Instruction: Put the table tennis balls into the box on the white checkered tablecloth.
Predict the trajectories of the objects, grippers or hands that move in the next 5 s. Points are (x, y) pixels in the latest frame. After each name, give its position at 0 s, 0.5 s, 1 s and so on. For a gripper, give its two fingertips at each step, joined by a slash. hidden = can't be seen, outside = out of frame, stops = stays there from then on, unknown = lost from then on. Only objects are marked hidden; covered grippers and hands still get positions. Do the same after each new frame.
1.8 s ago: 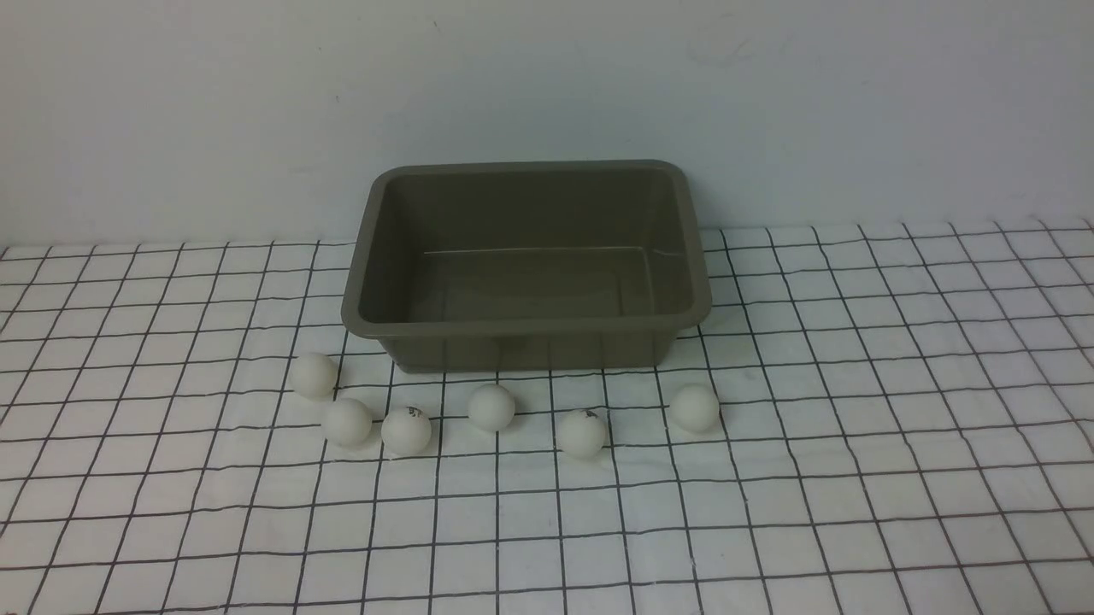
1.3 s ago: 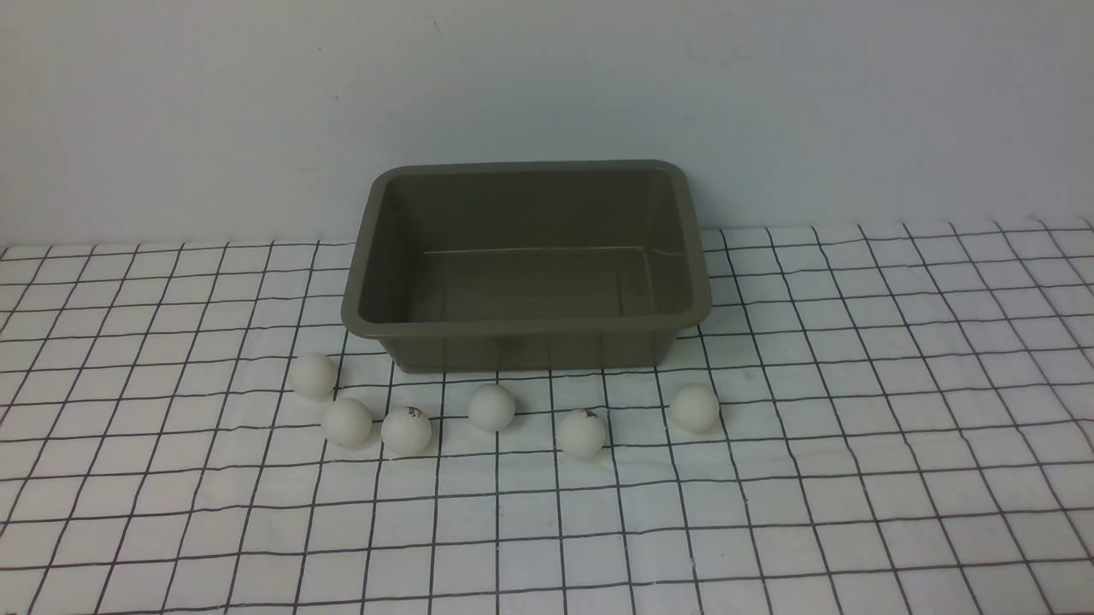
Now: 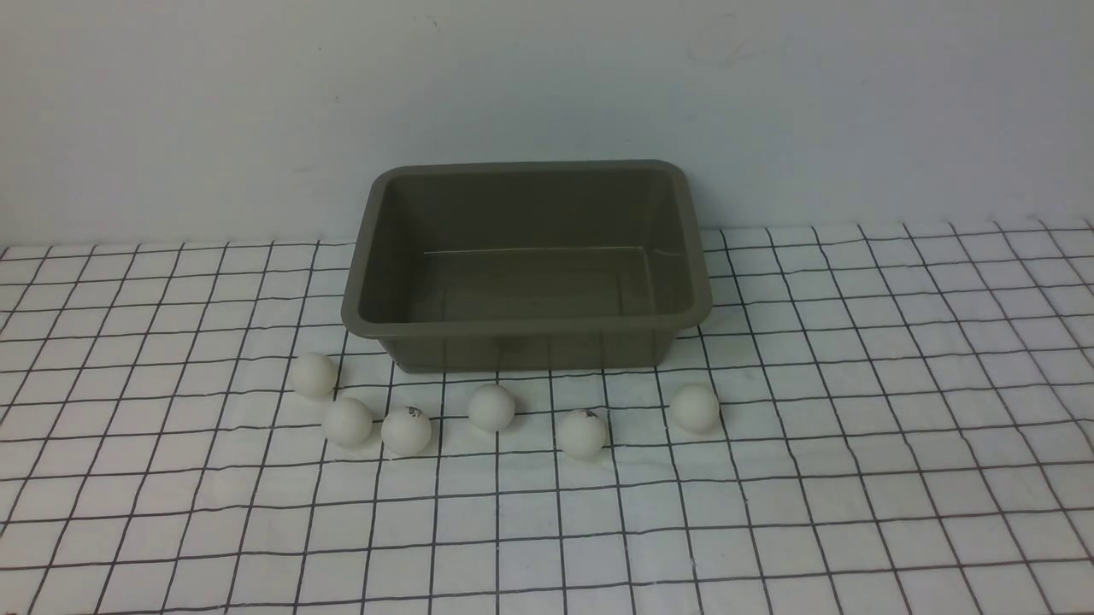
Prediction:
robot's left gripper: outside outside outside outside/(74, 519) (53, 525)/(137, 549) (54, 477)/(133, 511) (70, 467)/(147, 499) (71, 462)/(148, 493) (84, 487)/(159, 521) (82, 499)/(156, 534) (82, 499)/(156, 534)
robot's right gripper: outside outside outside outside outside (1010, 510)/(1064, 471) (890, 351)/(922, 332) (766, 370)/(791, 346) (684, 395)/(720, 377) (679, 402)/(716, 385) (684, 409)/(712, 396)

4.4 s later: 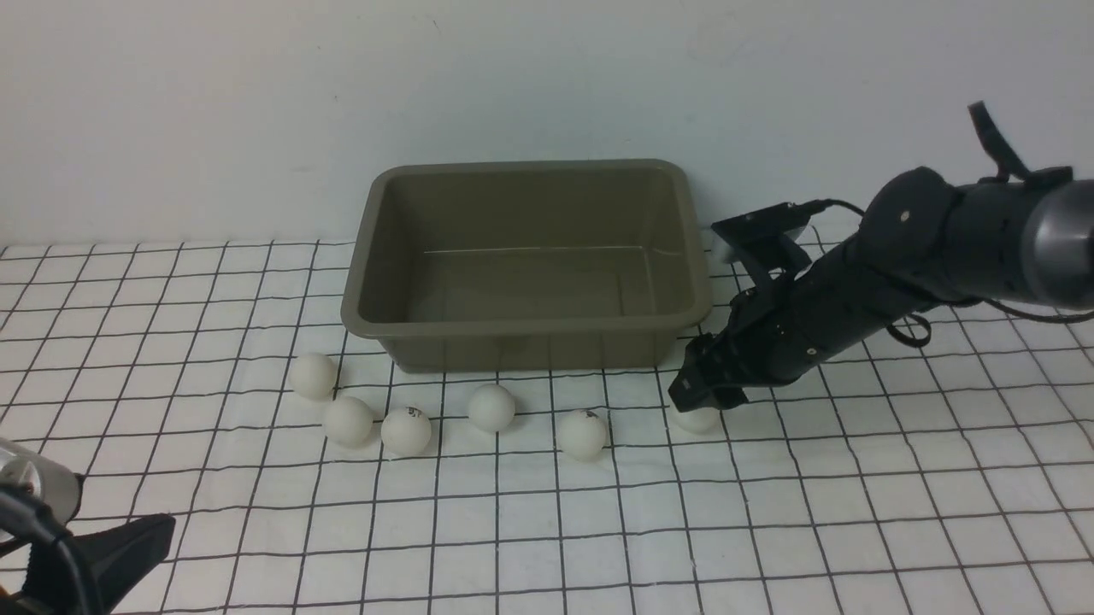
white table tennis ball: (694, 408) (697, 408) (741, 350) hidden hidden hidden (544, 333) (534, 333) (520, 333) (501, 333) (480, 333)
robot's left gripper: (83, 498)/(156, 534) (82, 499)/(156, 534) (82, 499)/(156, 534) (87, 507)/(160, 543) (100, 533)/(170, 572) stops
robot's right gripper: (681, 397)/(717, 379) (681, 410)/(715, 394) (722, 410)/(749, 392) (633, 251)/(660, 234) (622, 236)/(663, 202) (770, 53)/(824, 10) (894, 86)/(945, 68) (680, 341)/(722, 314) (592, 411)/(636, 383) (591, 433)/(634, 409) (566, 440)/(607, 417)

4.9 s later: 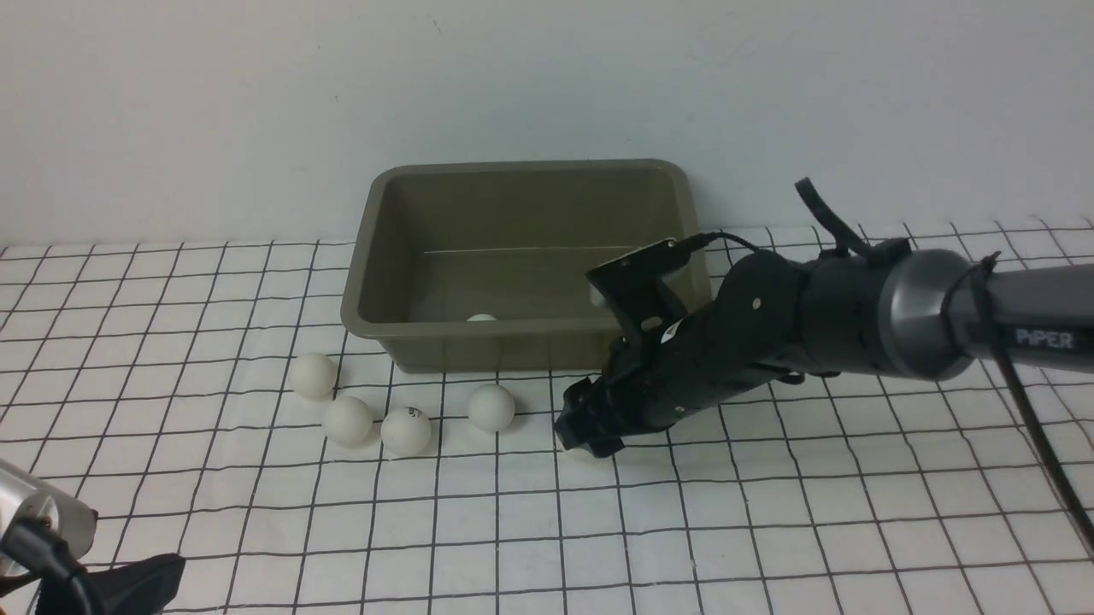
white table tennis ball: (583, 434) hidden hidden hidden (627, 274) (643, 319) (633, 290) (630, 268) (635, 266) (634, 277) (629, 288)
robot's left gripper: (94, 536)/(165, 575) (94, 536)/(165, 575) (93, 537)/(163, 576) (93, 538)/(163, 577) (94, 539)/(164, 578) (94, 537)/(164, 576) (122, 506)/(191, 542) (252, 408)/(297, 434) (285, 364)/(330, 389) (289, 351)/(335, 376) (377, 375)/(423, 407)
robot's right gripper: (567, 429)/(608, 406) (566, 453)/(604, 430) (576, 444)/(607, 419) (566, 278)/(600, 250) (611, 267)/(644, 245) (720, 39)/(779, 7) outside outside outside outside outside

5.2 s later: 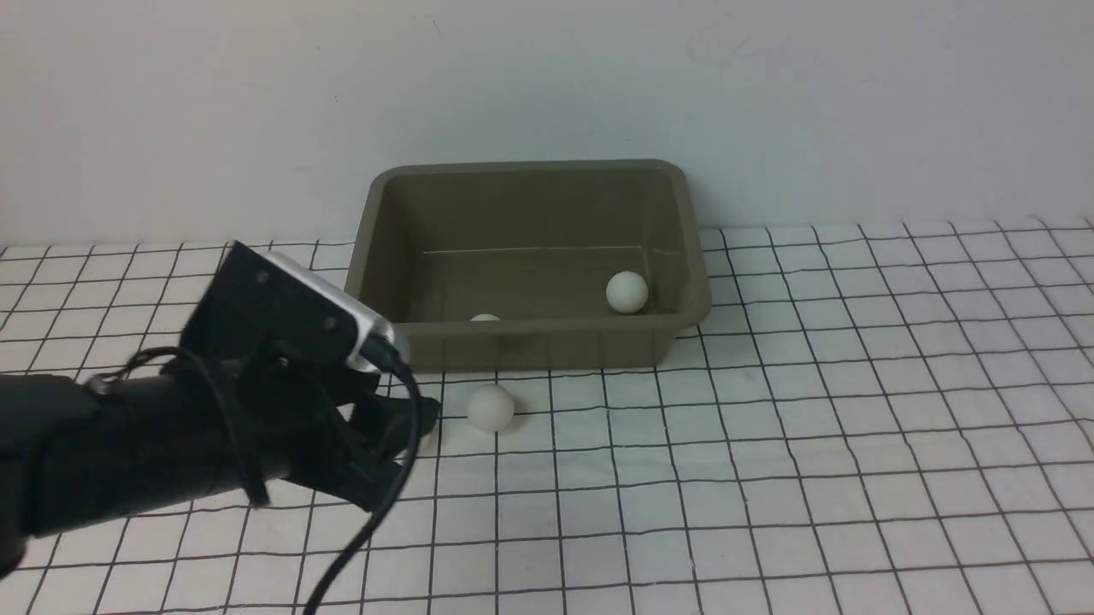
white table tennis ball: (485, 333) hidden hidden hidden hidden (485, 333) (485, 333) (485, 333) hidden (506, 327) (523, 331)
white table tennis ball: (627, 292) (627, 280) (626, 280) (626, 285) (626, 285) (626, 284) (626, 284) (626, 284) hidden (631, 303) (626, 328)
white table tennis ball: (491, 408) (491, 408) (491, 408) hidden hidden hidden hidden hidden (499, 413) (497, 434) (497, 422)
olive-grey plastic box: (527, 265) (527, 265) (527, 265) (527, 265) (527, 265) (527, 265) (527, 265) (527, 263) (525, 263) (518, 289) (518, 289)
robot's left gripper: (399, 393)/(445, 423) (449, 384)/(499, 408) (467, 403)/(516, 418) (471, 407)/(519, 422) (514, 424)/(517, 425) (529, 394)/(529, 394) (550, 400)/(572, 410) (452, 332)/(504, 362) (418, 232)/(475, 260) (329, 197)/(376, 245) (433, 147)/(489, 181)

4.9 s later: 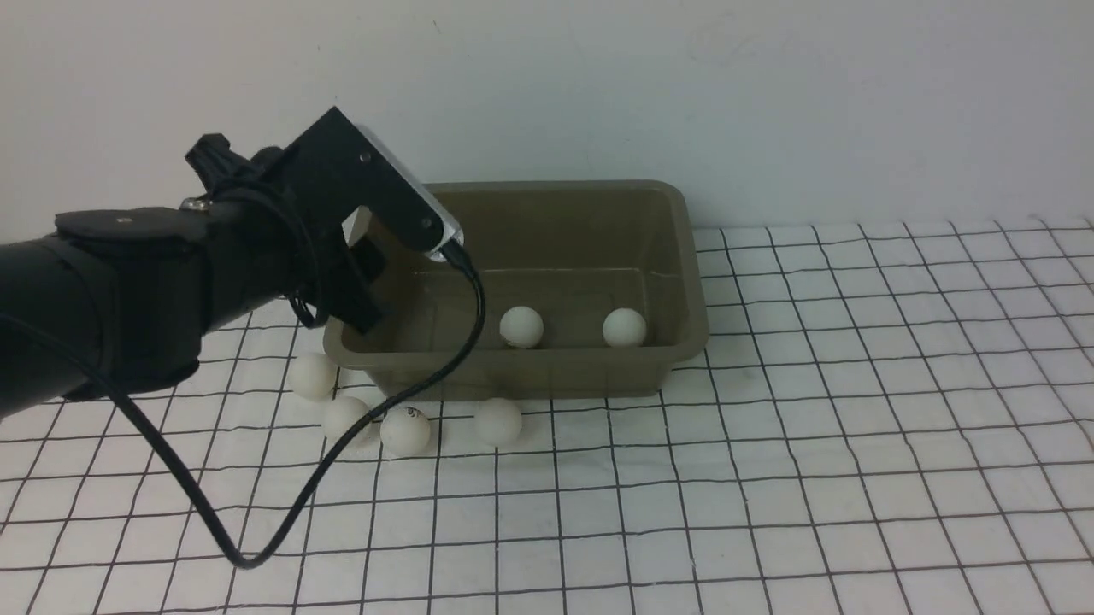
white table tennis ball: (624, 328) (636, 326) (621, 311) (632, 297) (628, 305) (626, 313) (625, 318) (623, 308) stops
white table tennis ball: (497, 422) (494, 424) (494, 424) (494, 424) (494, 424) (494, 424) (494, 424) hidden hidden (533, 415) (538, 415)
robot's left gripper: (384, 139)/(439, 178) (565, 187)/(619, 208) (541, 298)/(590, 331) (434, 311)/(487, 343) (414, 380)/(449, 402) (422, 454)/(454, 469) (468, 416)/(525, 440) (468, 417)/(525, 435) (474, 412)/(528, 430) (521, 432)/(522, 432) (523, 443)/(566, 455)

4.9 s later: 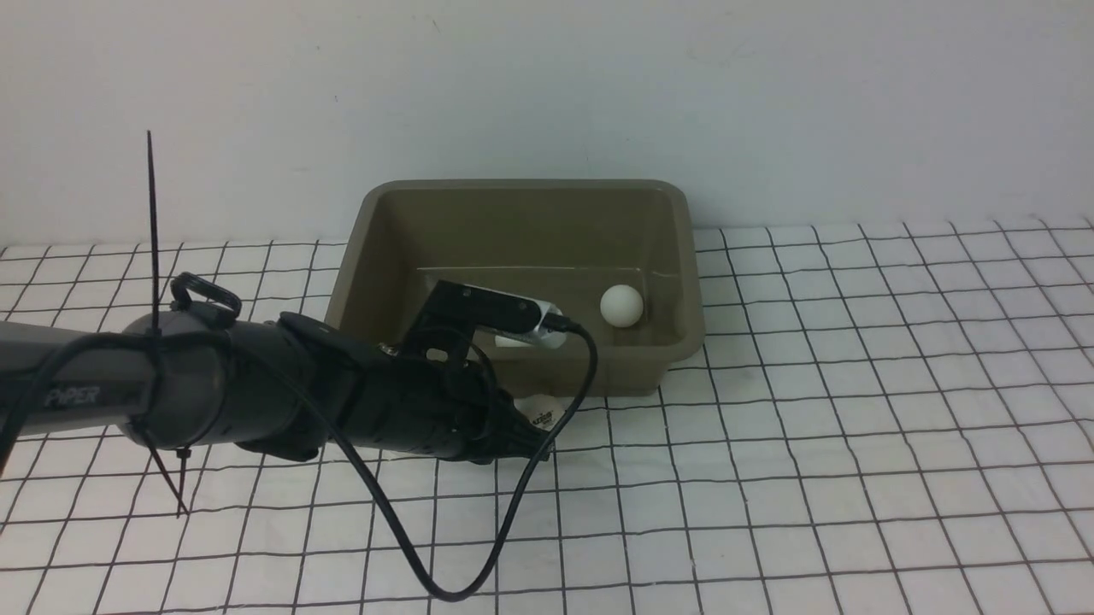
white table tennis ball: (538, 415) hidden hidden hidden hidden hidden hidden (509, 268) (562, 327) hidden hidden
robot's left gripper: (529, 443)/(552, 451) (518, 440)/(577, 449) (505, 426)/(562, 433) (529, 419)/(587, 431) (512, 420)/(569, 433) (525, 420)/(563, 429) (548, 414)/(586, 424) (516, 296)/(557, 311) (502, 258)/(545, 272) (424, 270)/(460, 285) (338, 427)/(379, 438)

